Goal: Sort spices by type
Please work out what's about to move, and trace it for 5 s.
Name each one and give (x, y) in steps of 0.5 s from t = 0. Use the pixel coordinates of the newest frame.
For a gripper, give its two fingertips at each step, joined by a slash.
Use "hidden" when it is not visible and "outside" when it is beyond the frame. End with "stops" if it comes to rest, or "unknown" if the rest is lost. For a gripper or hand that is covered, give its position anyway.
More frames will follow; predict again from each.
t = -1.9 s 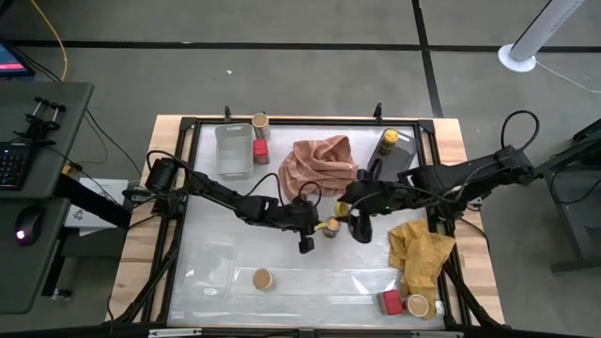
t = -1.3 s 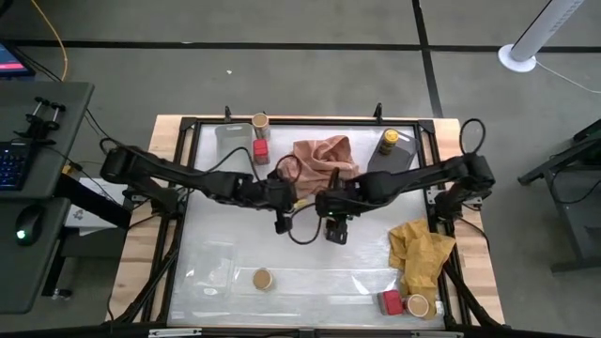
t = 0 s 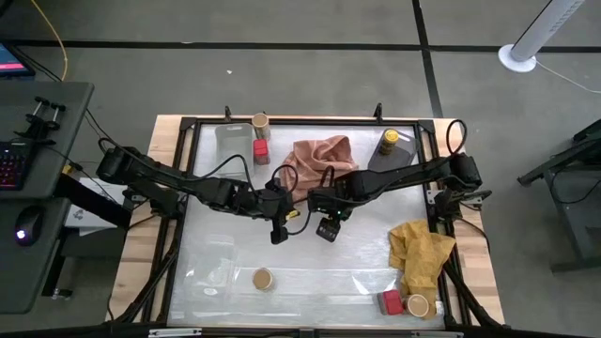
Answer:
robot's left gripper: (299, 214)/(299, 214) (298, 214)/(298, 214) (298, 215)/(298, 215) (306, 217)/(306, 217) (321, 226)/(321, 226) (324, 222)/(324, 222) (325, 222)/(325, 222) (323, 219)/(323, 219) (320, 221)/(320, 221) (325, 223)/(325, 223) (327, 230)/(327, 230)

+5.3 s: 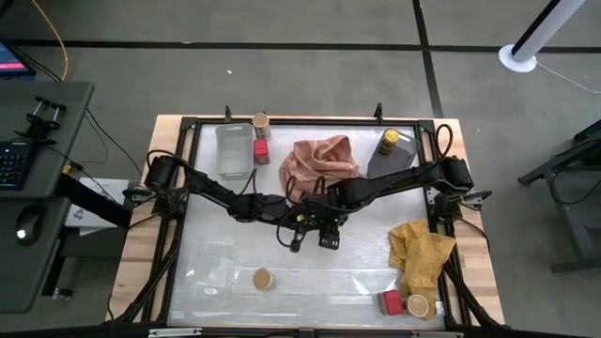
robot's right gripper: (324, 234)/(327, 220) (326, 234)/(329, 219) (330, 232)/(331, 218) (328, 225)/(329, 209) (330, 225)/(331, 209) (344, 219)/(346, 203) (342, 227)/(348, 213) (345, 218)/(355, 209) (346, 222)/(356, 214) (343, 226)/(353, 218) (344, 230)/(353, 220)

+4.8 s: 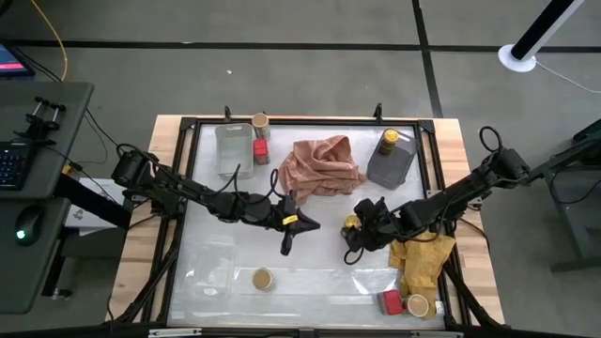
spice jar with yellow lid: (351, 227) (351, 227) (350, 227) (340, 227) (329, 227) (318, 226) (318, 226) (318, 226) (319, 227) (323, 232) (324, 232)
robot's left gripper: (320, 226)/(320, 226) (321, 221)/(321, 221) (319, 220)/(319, 220) (293, 200)/(293, 200) (302, 220)/(302, 220) (306, 231)/(306, 231) (307, 222)/(307, 222) (311, 224)/(311, 224) stops
robot's right gripper: (344, 230)/(353, 220) (345, 231)/(353, 220) (344, 229)/(351, 219) (322, 228)/(328, 217) (313, 230)/(316, 218) (314, 231)/(318, 219) (314, 232)/(318, 220) (315, 232)/(318, 220) (314, 232)/(317, 220) (317, 238)/(320, 224) (318, 239)/(320, 225)

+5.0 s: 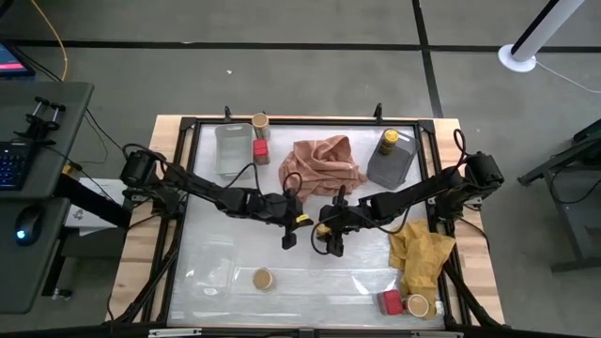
robot's left gripper: (312, 224)/(312, 224) (308, 218)/(308, 218) (308, 218)/(308, 218) (306, 218)/(306, 218) (303, 205)/(303, 205) (299, 198)/(299, 198) (299, 199)/(299, 199) (298, 198)/(298, 198) (289, 188)/(289, 188) (285, 209)/(285, 209) (284, 193)/(284, 193)
robot's right gripper: (318, 239)/(320, 225) (318, 238)/(321, 225) (318, 240)/(321, 225) (319, 246)/(321, 225) (322, 252)/(322, 231) (321, 244)/(321, 222) (322, 242)/(323, 220) (326, 243)/(330, 224) (326, 237)/(328, 226) (341, 235)/(341, 234) (344, 236)/(344, 236)

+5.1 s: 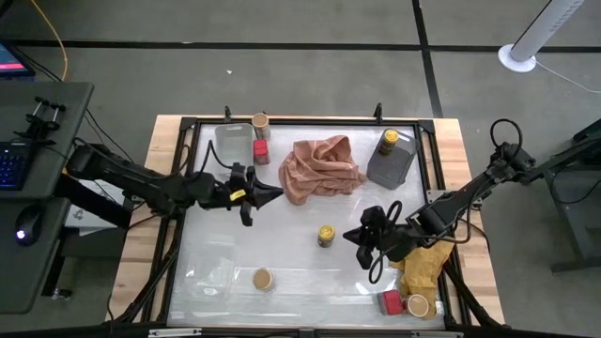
robot's left gripper: (283, 192)/(283, 192) (282, 191)/(282, 191) (282, 192)/(282, 192) (306, 211)/(306, 211) (312, 215)/(312, 215) (311, 216)/(311, 216) (310, 216)/(310, 216) (310, 212)/(310, 212) (310, 212)/(310, 212) (304, 198)/(304, 198) (299, 192)/(299, 192)
robot's right gripper: (344, 236)/(344, 236) (344, 236)/(344, 236) (347, 239)/(347, 238) (332, 232)/(332, 232) (327, 231)/(327, 231) (328, 232)/(328, 232) (329, 236)/(329, 236) (329, 238)/(329, 238) (331, 232)/(331, 232) (324, 232)/(324, 232) (315, 242)/(315, 242)

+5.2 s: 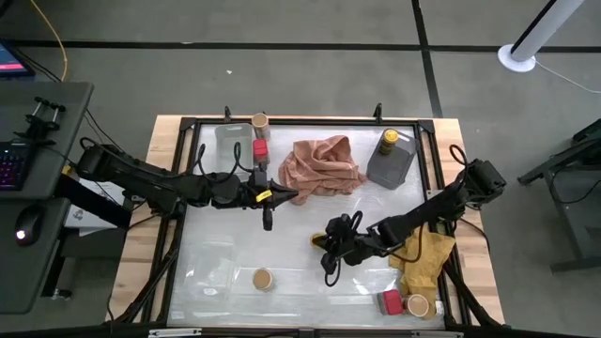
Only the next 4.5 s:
robot's left gripper: (299, 193)/(299, 193) (298, 193)/(298, 193) (298, 193)/(298, 193) (280, 176)/(280, 176) (277, 181)/(277, 181) (278, 182)/(278, 182) (278, 186)/(278, 186) stops
robot's right gripper: (315, 242)/(315, 242) (317, 233)/(317, 233) (322, 230)/(322, 230) (325, 228)/(325, 225) (347, 261)/(351, 243) (325, 262)/(332, 243) (318, 247)/(327, 230) (336, 254)/(340, 234) (321, 243)/(321, 221) (320, 246)/(320, 225)

